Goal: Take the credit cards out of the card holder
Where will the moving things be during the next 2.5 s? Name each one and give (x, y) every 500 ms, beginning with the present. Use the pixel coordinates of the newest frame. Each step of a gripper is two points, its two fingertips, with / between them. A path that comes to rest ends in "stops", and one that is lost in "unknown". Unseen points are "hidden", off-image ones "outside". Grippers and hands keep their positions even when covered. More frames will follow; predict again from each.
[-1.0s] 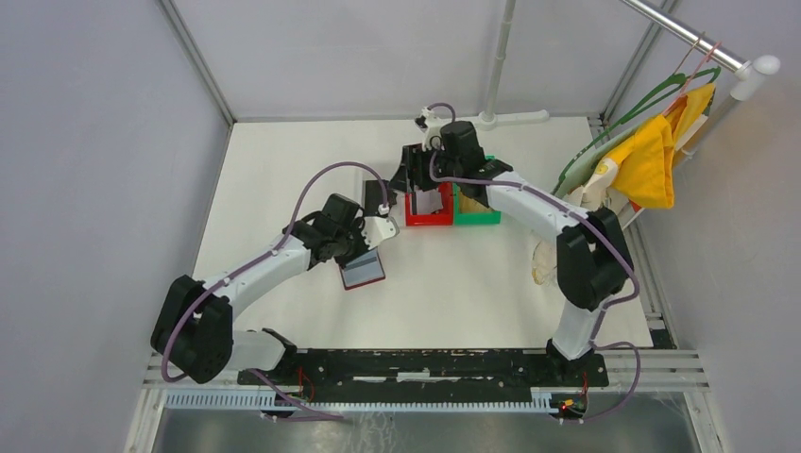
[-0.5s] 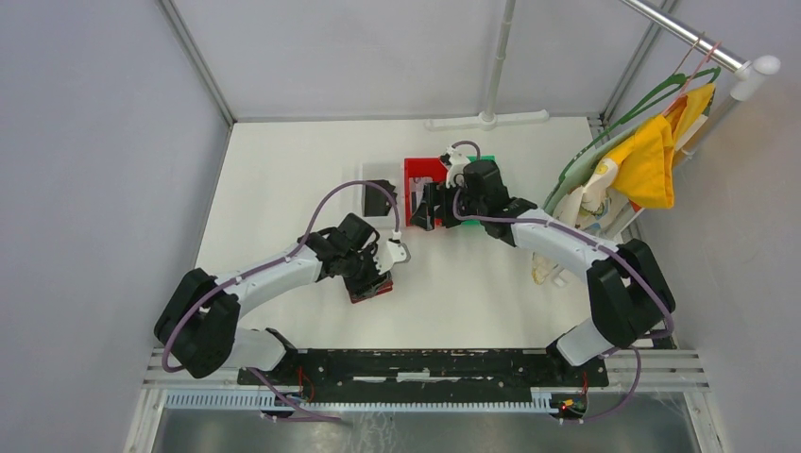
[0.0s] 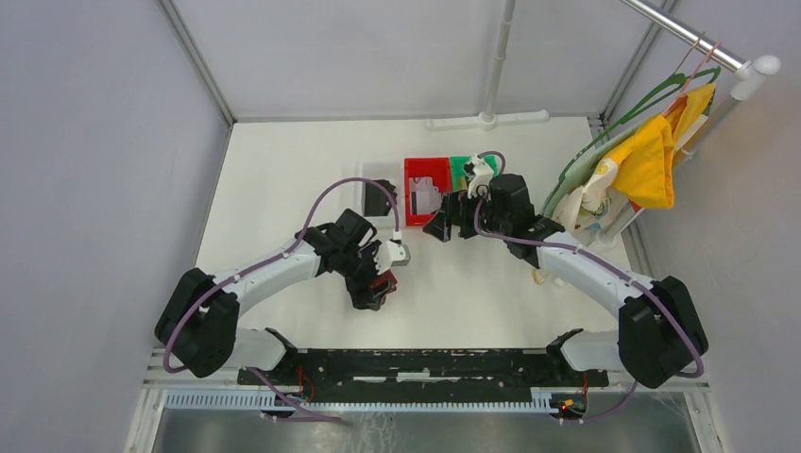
robot's left gripper: (372, 280)/(379, 306) (337, 225)/(349, 246) (300, 228)/(322, 241) (294, 221)/(321, 226) (291, 219)/(321, 221) (277, 217)/(309, 217)
robot's right gripper: (425, 227)/(449, 220) (454, 222)/(483, 216) (514, 238)/(550, 240) (558, 231)/(595, 243) (551, 211)/(590, 219) (549, 217)/(587, 223)

